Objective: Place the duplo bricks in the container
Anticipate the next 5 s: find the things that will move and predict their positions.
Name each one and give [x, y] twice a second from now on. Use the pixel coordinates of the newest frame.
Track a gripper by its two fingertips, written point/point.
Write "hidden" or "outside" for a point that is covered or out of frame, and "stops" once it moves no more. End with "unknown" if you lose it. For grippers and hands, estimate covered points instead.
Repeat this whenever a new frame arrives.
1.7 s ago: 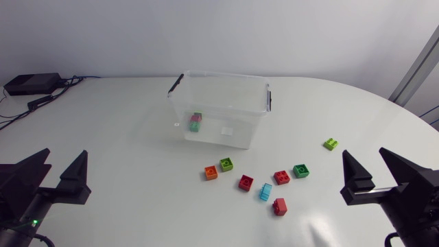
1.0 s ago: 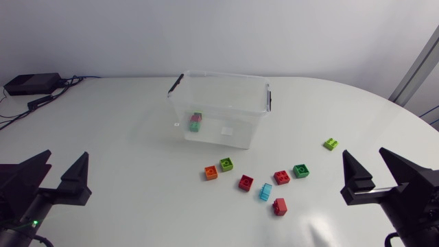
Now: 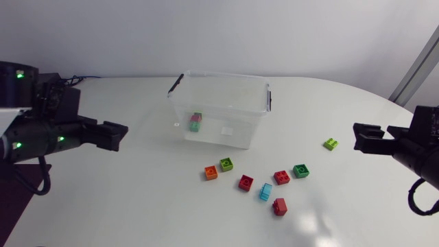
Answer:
lime green duplo brick: [331, 144] [331, 144] [331, 144] [331, 144] [331, 144] [332, 125] [318, 102] [290, 88] [271, 87] [259, 90] [252, 92]
robot's left gripper: [99, 127]/[131, 135] [141, 138]/[162, 157] [163, 145]/[176, 167] [175, 151]/[186, 172] [183, 156]/[192, 176] [188, 162]/[195, 181] [202, 164]/[208, 184] [208, 167]/[213, 185] [206, 166]/[210, 179] [206, 159]/[210, 174] [205, 168]/[210, 190]
robot's right gripper: [351, 126]/[388, 130] [355, 132]/[384, 142] [333, 129]/[353, 139] [320, 146]/[338, 140] [326, 148]/[339, 142] [333, 138]/[340, 135] [315, 108]/[321, 104] [289, 92]/[295, 86] [255, 92]/[261, 87] [249, 96]/[255, 91] [250, 97]/[258, 89]

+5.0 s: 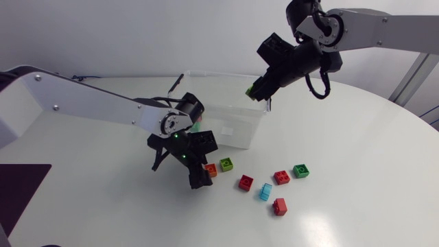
lime green duplo brick: [252, 92] [249, 119] [247, 135] [247, 135] [247, 135] [247, 135] [247, 135] [243, 139] [239, 142] stops
orange duplo brick: [210, 170] [209, 171] [207, 155] [205, 109] [209, 81] [210, 108] [215, 120] [216, 130] [217, 138] stops
green duplo brick: [301, 171] [301, 171] [301, 171] [301, 171] [302, 171] hidden hidden hidden [299, 118] [300, 120] hidden
green duplo brick: [194, 126] [194, 126] [194, 126] hidden [194, 126] [194, 126] [194, 126] [195, 132] [195, 136] stops
red duplo brick: [195, 120] hidden hidden [195, 120] [195, 120] [195, 120] [195, 120] [192, 124] [190, 127] stops
lime green duplo brick: hidden hidden hidden [198, 117] [198, 117] [198, 117] [198, 117] [194, 119] [191, 120] hidden [192, 124]
robot's left gripper: [205, 168]/[210, 190] [209, 167]/[212, 184] [202, 168]/[204, 176] [201, 108]/[206, 115] [207, 81]/[213, 87] [205, 89]/[216, 98] [196, 72]/[215, 87] [185, 120]/[200, 142] [189, 118]/[203, 141] [195, 104]/[211, 126] [177, 54]/[201, 81]
robot's right gripper: [250, 97]/[258, 89] [247, 102]/[263, 87] [279, 132]/[298, 115] [287, 152]/[308, 139] [289, 171]/[310, 162] [292, 179]/[313, 171] [299, 177]/[308, 173] [306, 147]/[316, 144] [295, 127]/[304, 123] [298, 128]/[307, 124] [285, 92]/[295, 88]

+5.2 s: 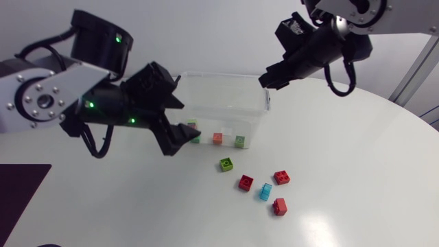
lime green duplo brick: [226, 164] [226, 164] [226, 164] [226, 164] [226, 164] hidden hidden hidden hidden [222, 137] [215, 95]
robot's left gripper: [184, 111]/[200, 141] [204, 150]/[215, 179] [215, 157]/[224, 185] [218, 156]/[228, 181] [219, 155]/[228, 177] [221, 158]/[229, 178] [222, 159]/[228, 174] [223, 163]/[227, 174] [221, 166]/[225, 175] [219, 145]/[223, 154] [210, 98]/[216, 106]
robot's right gripper: [267, 87]/[277, 83] [242, 97]/[251, 92] [244, 92]/[268, 80] [279, 131]/[305, 117] [290, 157]/[316, 143] [296, 159]/[322, 145] [300, 160]/[326, 147] [301, 161]/[327, 147] [293, 178]/[317, 165] [279, 183]/[301, 171] [271, 184]/[291, 173]

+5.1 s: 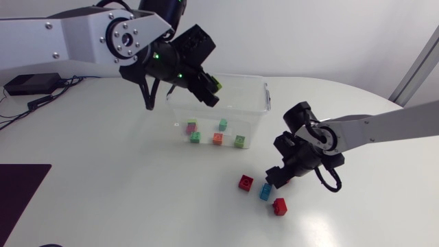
lime green duplo brick: [213, 84] [208, 116] [211, 124] [211, 124] [211, 124] [211, 124] [211, 124] hidden hidden hidden hidden
red duplo brick: [282, 178] hidden hidden [278, 99] hidden [239, 122] [236, 126] [236, 126] hidden hidden hidden
robot's left gripper: [209, 87]/[216, 95] [205, 81]/[213, 89] [195, 79]/[215, 96] [183, 93]/[203, 116] [198, 135]/[210, 166] [215, 159]/[221, 193] [233, 163]/[235, 195] [241, 170]/[240, 200] [243, 171]/[241, 198] [245, 173]/[243, 196] [243, 185]/[242, 195]
robot's right gripper: [271, 183]/[290, 173] [279, 178]/[287, 174] [287, 145]/[296, 141] [268, 96]/[278, 92] [246, 95]/[255, 91] [246, 97]/[268, 87] [284, 134]/[310, 123] [280, 177]/[302, 164] [280, 192]/[301, 177] [279, 196]/[300, 180] [280, 198]/[301, 182]

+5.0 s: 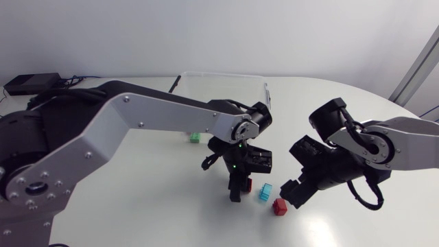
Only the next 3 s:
red duplo brick: [245, 185] [237, 167] [230, 105] [219, 103] [220, 110] [230, 121] [230, 121]
red duplo brick: [280, 207] [280, 207] hidden hidden [284, 198] [284, 198] hidden
robot's left gripper: [243, 185]/[242, 195] [236, 168]/[235, 178] [229, 107]/[231, 118] [216, 64]/[222, 72] [205, 76]/[221, 94] [191, 55]/[212, 77] unknown
robot's right gripper: [280, 198]/[301, 182] [274, 209]/[292, 191] [276, 216]/[289, 202] [288, 203]/[296, 196] [290, 162]/[298, 156] [283, 197]/[298, 184] unknown

